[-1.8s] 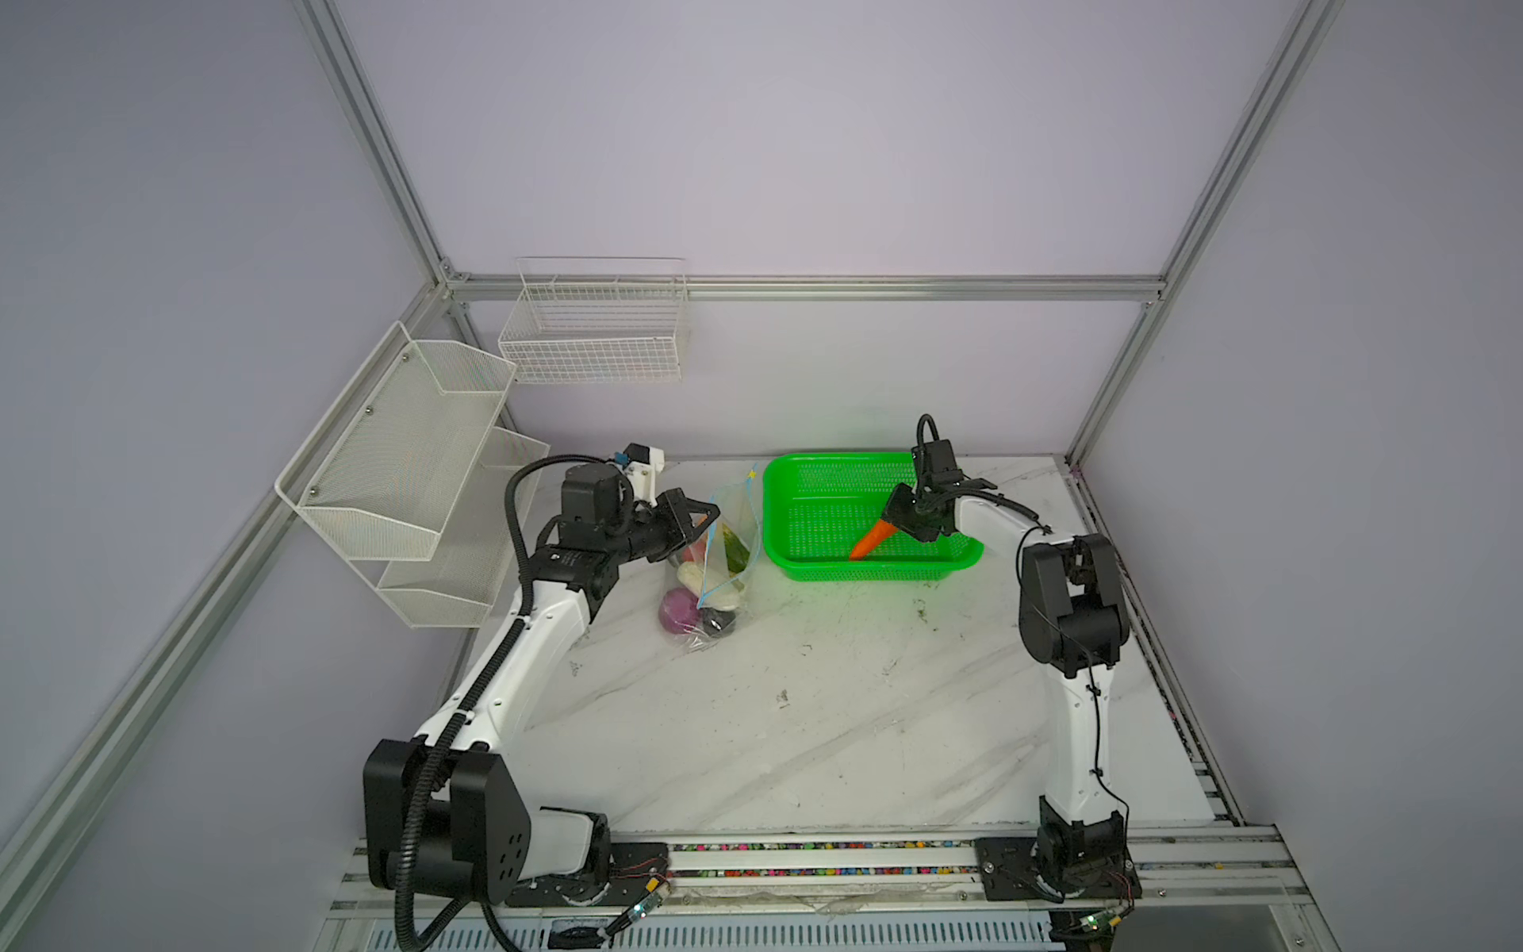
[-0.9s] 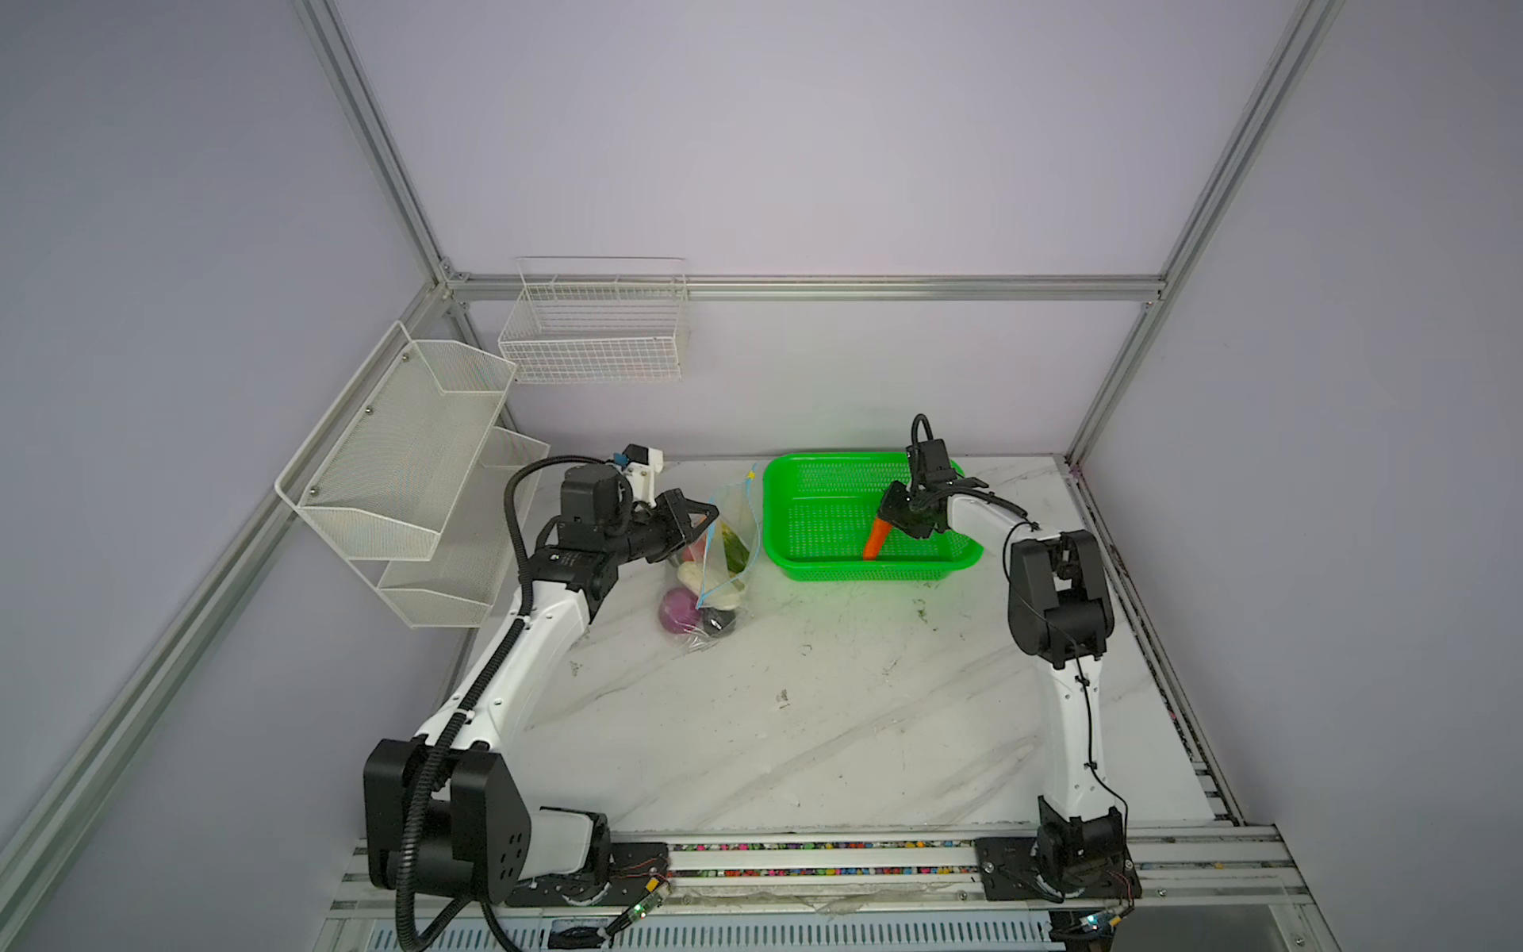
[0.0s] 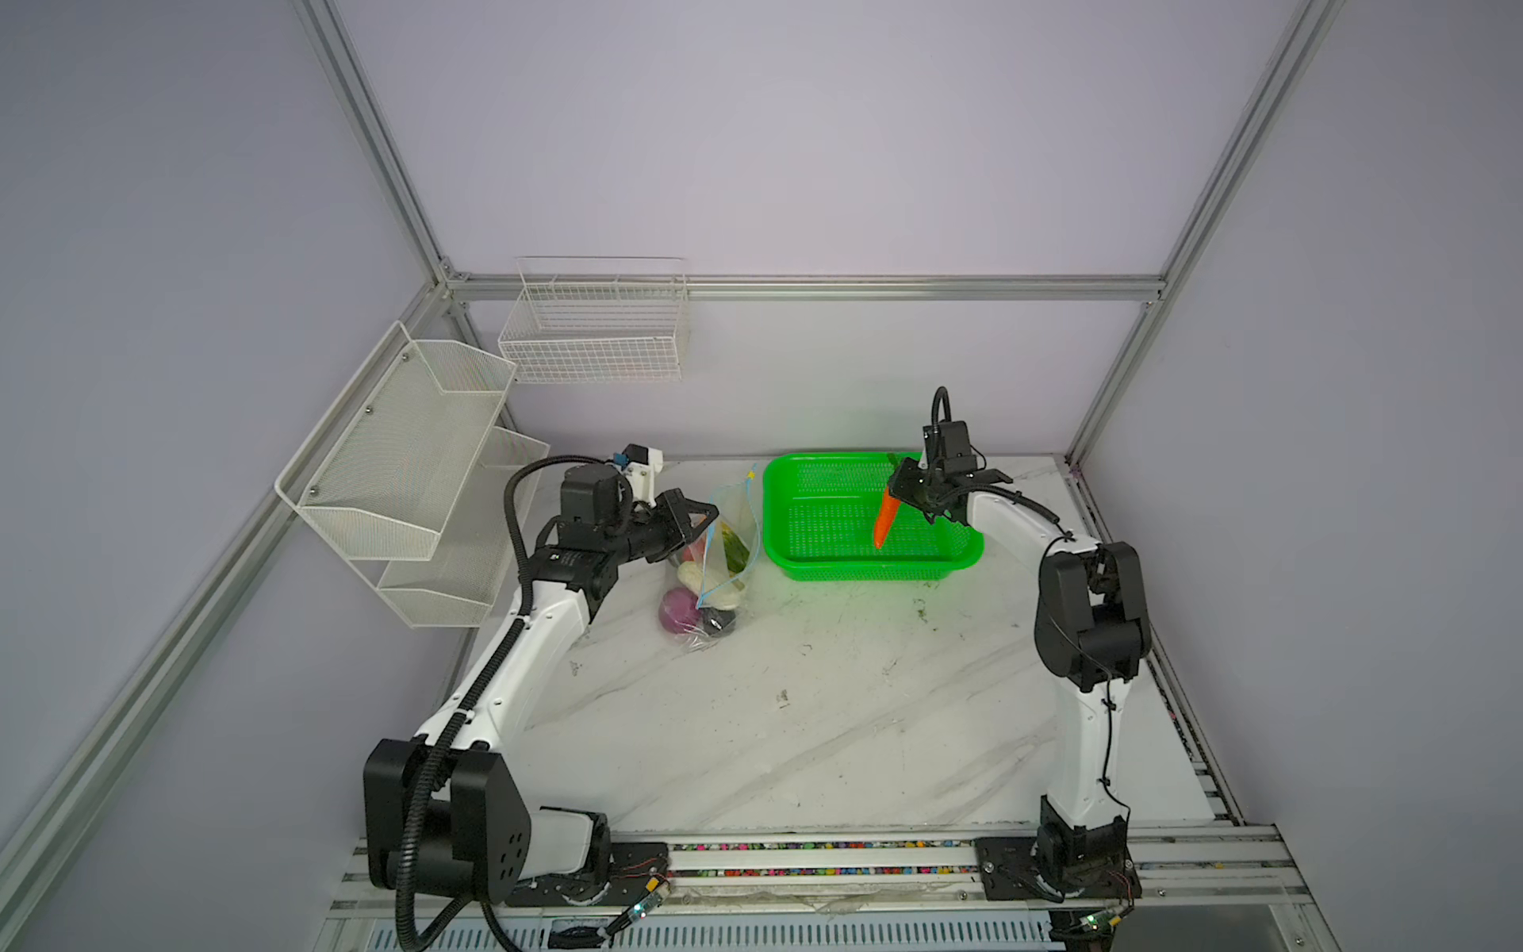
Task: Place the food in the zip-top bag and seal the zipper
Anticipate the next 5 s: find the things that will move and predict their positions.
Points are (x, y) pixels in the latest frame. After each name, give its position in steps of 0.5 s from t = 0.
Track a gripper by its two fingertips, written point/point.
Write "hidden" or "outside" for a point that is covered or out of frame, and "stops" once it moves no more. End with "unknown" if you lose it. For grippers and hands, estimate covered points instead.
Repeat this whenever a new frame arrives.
orange toy carrot: (888, 514) (859, 483) (779, 486) (741, 520) (729, 527) (724, 534) (719, 537) (719, 542) stops
robot's right gripper: (892, 480)/(907, 488) (862, 441)/(880, 446) (776, 446)/(795, 449) (746, 483)/(766, 484) (727, 501)/(748, 500) (723, 507)/(745, 505) (712, 509)/(740, 505) (711, 514)/(738, 510) (705, 511)/(740, 505) (692, 496)/(733, 489) (700, 483)/(744, 476)

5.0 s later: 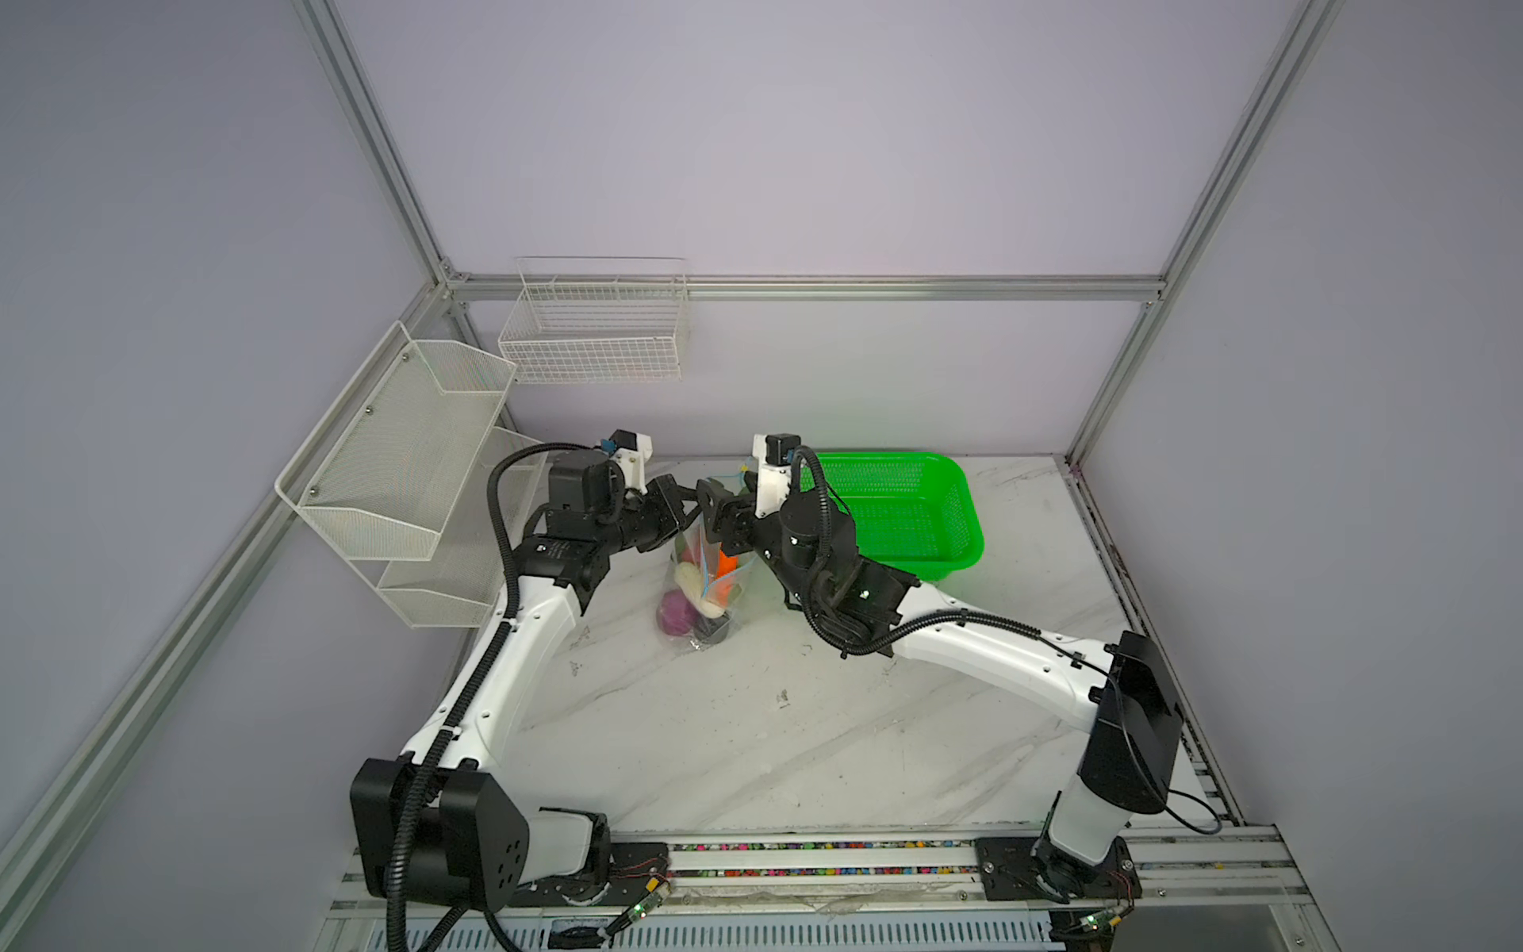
robot's right gripper: (700, 483)/(745, 476) (755, 480)/(793, 479) (757, 536)/(770, 541) (751, 541)/(752, 542) (740, 506)/(740, 507) (737, 495)/(737, 495) (731, 503)/(736, 505) (775, 526)/(817, 528) (819, 606)/(869, 602) (831, 587)/(877, 584) (826, 561)/(871, 558)

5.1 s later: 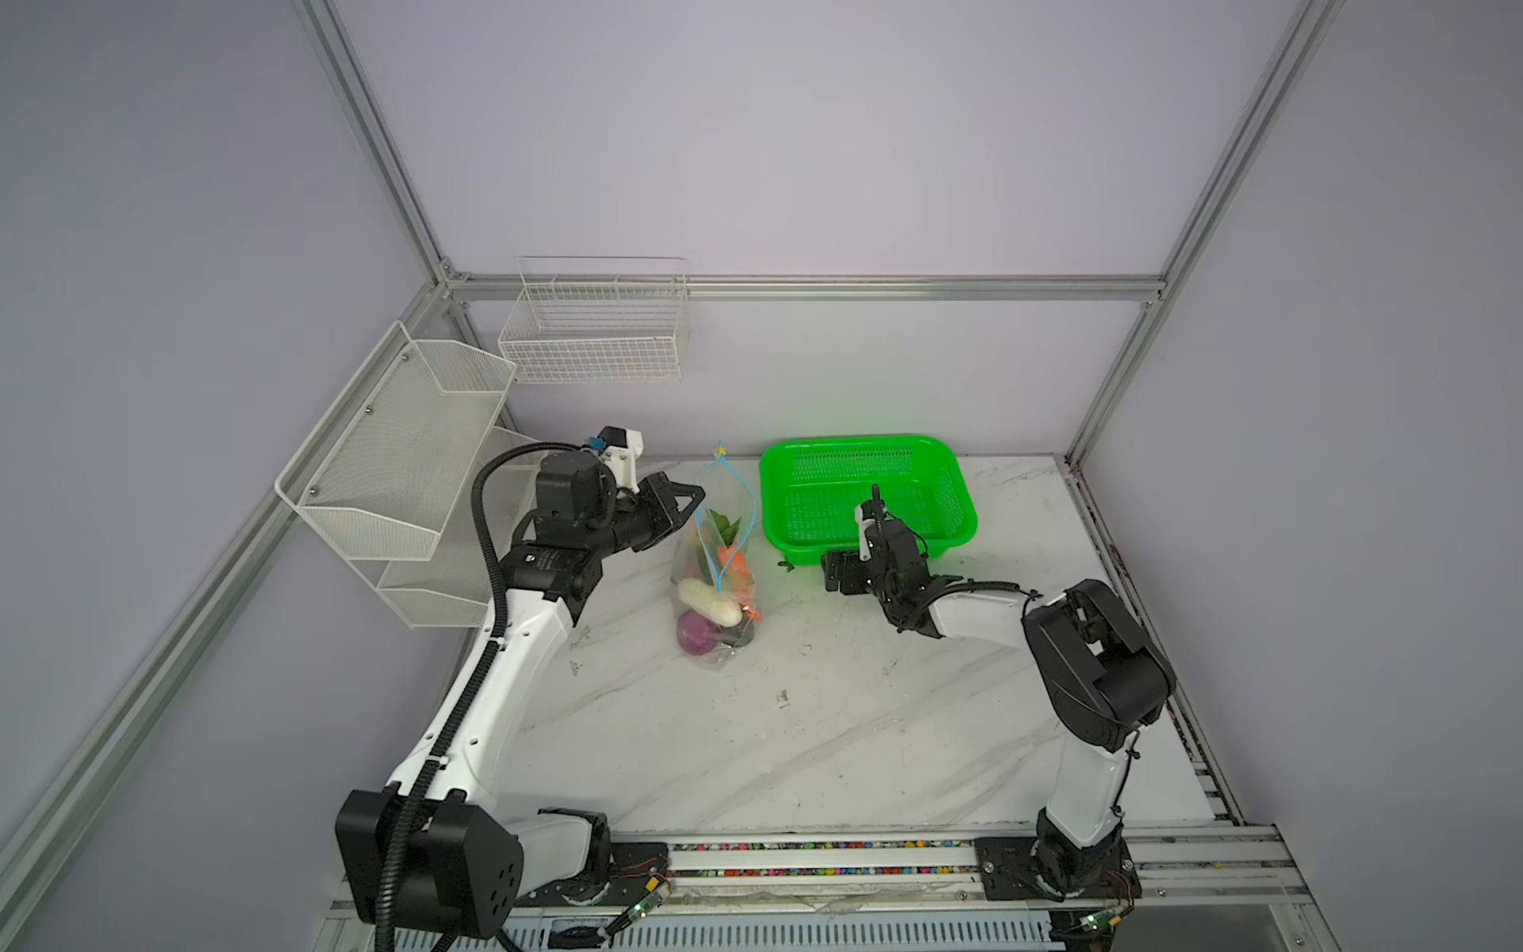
robot's left gripper: (702, 493)/(703, 492) (702, 493)/(703, 492) (702, 493)/(703, 492) (703, 493)/(704, 492) (703, 493)/(704, 492) (704, 492)/(705, 491) (723, 500)/(724, 500) (738, 547)/(739, 546) stops
robot's right gripper: (825, 558)/(870, 556) (821, 544)/(863, 544) (756, 487)/(787, 496) (730, 505)/(755, 514) (738, 508)/(741, 509) (706, 493)/(707, 493) (710, 495)/(711, 495) (729, 522)/(730, 521) (744, 507)/(773, 492) (800, 609)/(819, 571) (790, 632)/(802, 604)

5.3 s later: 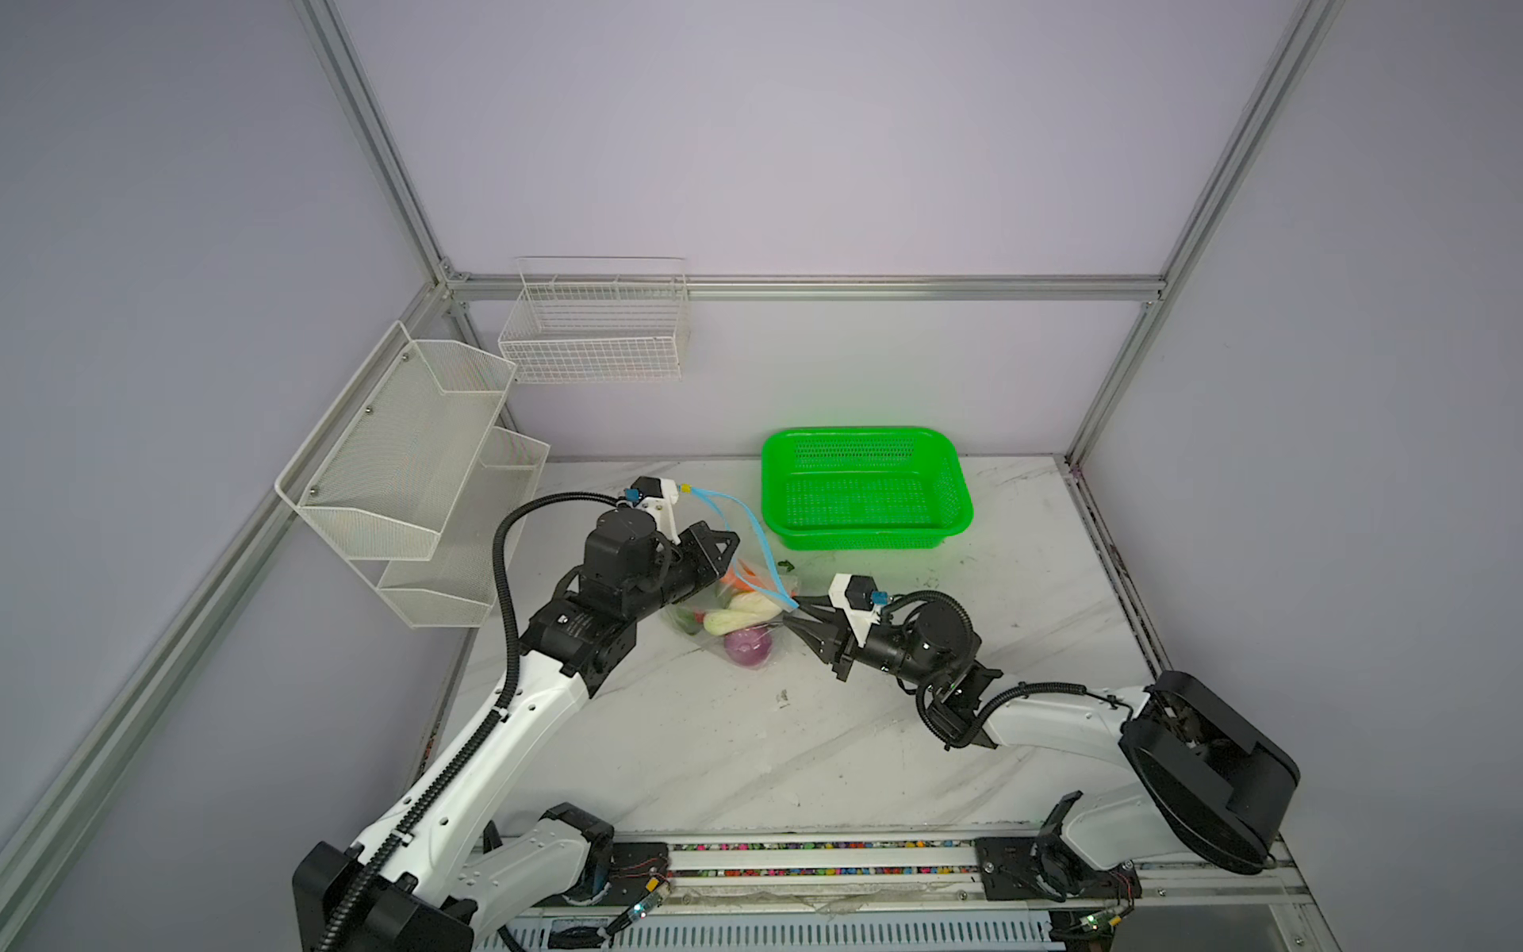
orange toy carrot: (747, 583) (748, 582) (749, 581) (758, 586) (788, 576) (795, 569) stops
clear zip-top bag with toy vegetables: (726, 581) (727, 578) (728, 573) (743, 567) (769, 559) stops
robot's left gripper: (737, 539)/(738, 539) (737, 539)/(738, 539) (716, 542)/(736, 531) (664, 526)/(696, 519) (662, 538)/(689, 548) (667, 526)/(689, 541) (669, 472)/(686, 492) (687, 454)/(698, 476) (696, 457)/(701, 468) (698, 458)/(703, 471) (703, 467)/(704, 470)
robot's right gripper: (784, 621)/(792, 603) (784, 603)/(786, 600) (791, 582)/(791, 581) (806, 522)/(807, 521) (840, 507)/(841, 505) (841, 516)/(841, 515) stops

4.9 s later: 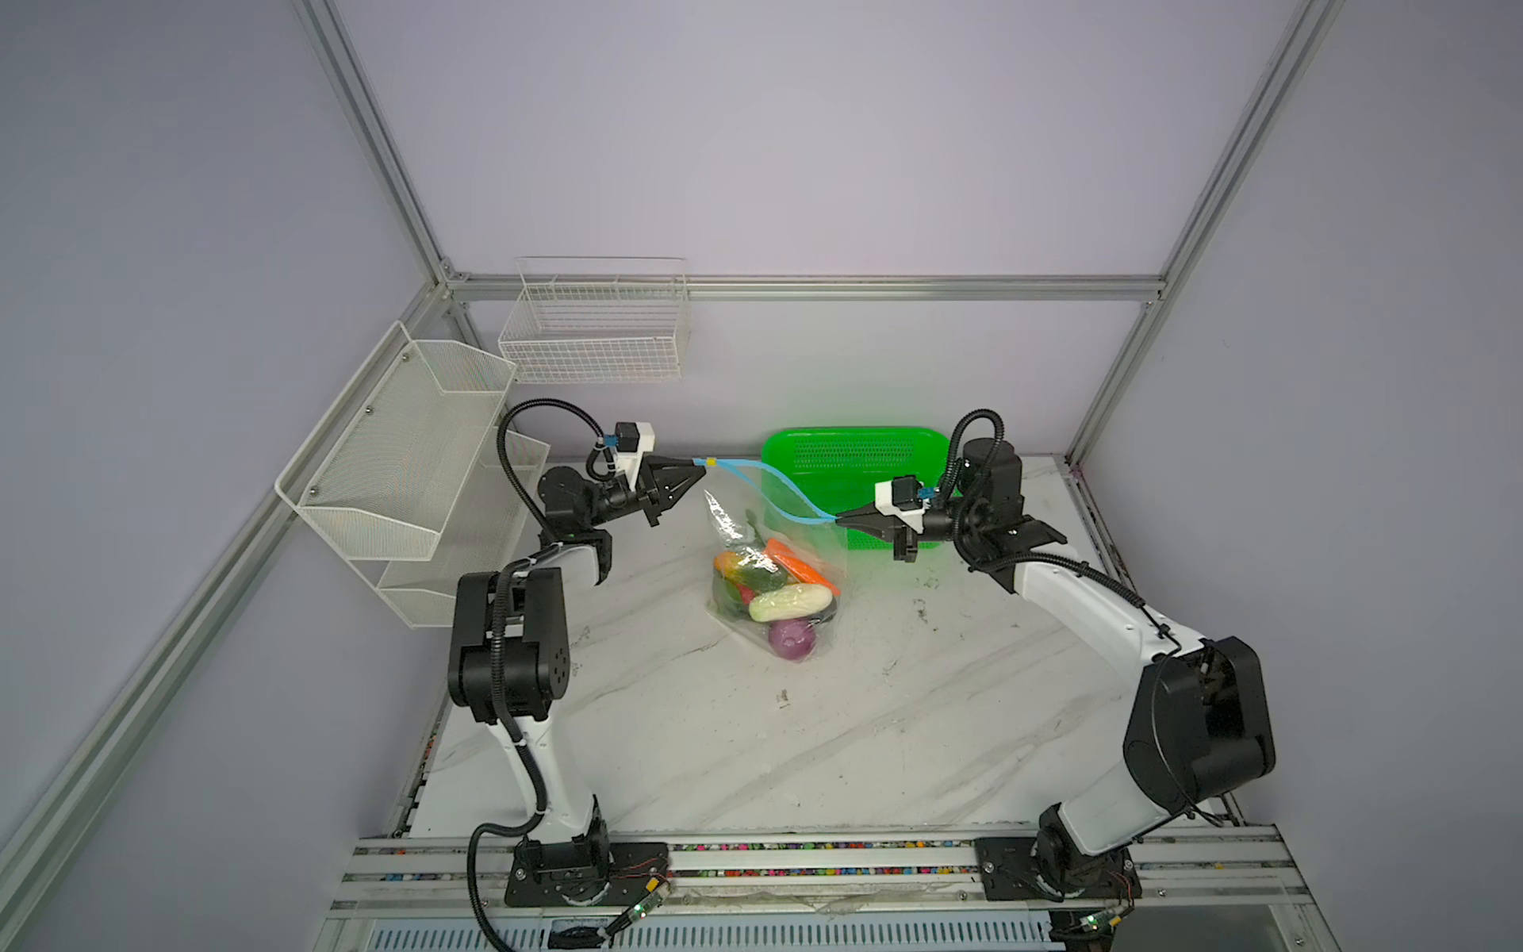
orange toy carrot: (797, 566) (795, 566) (785, 547) (817, 597) (815, 603) stops
clear zip-top bag with toy vegetables: (771, 555) (769, 552) (771, 533) (801, 581) (802, 600) (797, 612) stops
robot's left gripper: (703, 466)/(705, 471) (703, 460)/(703, 461) (689, 482)/(690, 483) (706, 538)/(706, 539) (728, 554)/(729, 555) (736, 565)/(737, 567) (739, 568)/(739, 569) (739, 569)/(739, 571) (738, 558)/(744, 572) (741, 559)/(741, 561) (740, 558)/(741, 559)
robot's right gripper: (838, 521)/(838, 520) (839, 519)/(839, 517) (855, 499)/(855, 498) (881, 508)/(881, 506) (874, 540)/(880, 506) (786, 578)/(779, 528) (759, 567)/(750, 527) (757, 560)/(754, 550) (757, 555)/(755, 552) (758, 560)/(755, 549) (757, 570)/(750, 550)

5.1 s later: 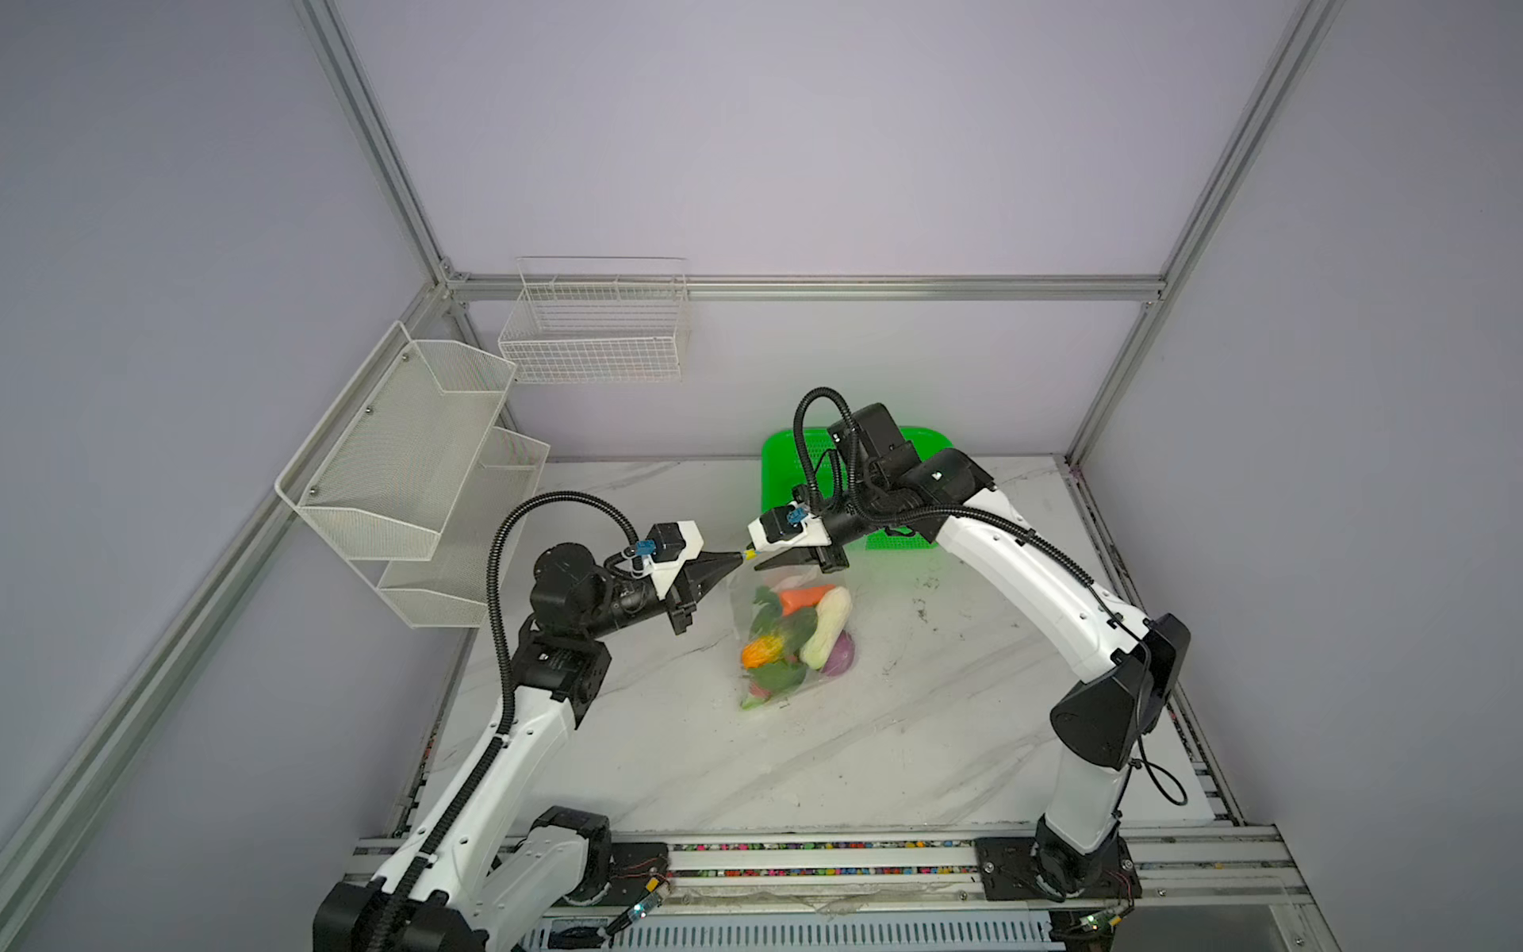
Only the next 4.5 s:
orange toy carrot: (804, 597) (804, 597) (804, 597) (804, 597) (804, 597) (803, 597) (802, 597) (798, 597) (786, 597) (769, 595)
clear zip-top bag with toy vegetables: (797, 614) (797, 614) (797, 614) (797, 614) (797, 614) (796, 614) (795, 614) (790, 613) (775, 608) (754, 597)
robot's left gripper: (740, 558)/(741, 559) (740, 558)/(741, 559) (740, 558)/(741, 560) (741, 558)/(741, 560) (741, 559)/(742, 560) (740, 558)/(741, 559) (735, 557)/(736, 559) (726, 552)/(727, 553) (708, 536)/(709, 538) (686, 521)/(687, 522)
robot's right gripper: (756, 570)/(749, 552) (751, 565)/(746, 551) (749, 563)/(745, 552) (747, 566)/(743, 553) (746, 564)/(743, 555) (746, 562)/(744, 555) (745, 559)/(742, 552) (750, 552)/(748, 545) (759, 543)/(757, 536) (763, 538)/(761, 532)

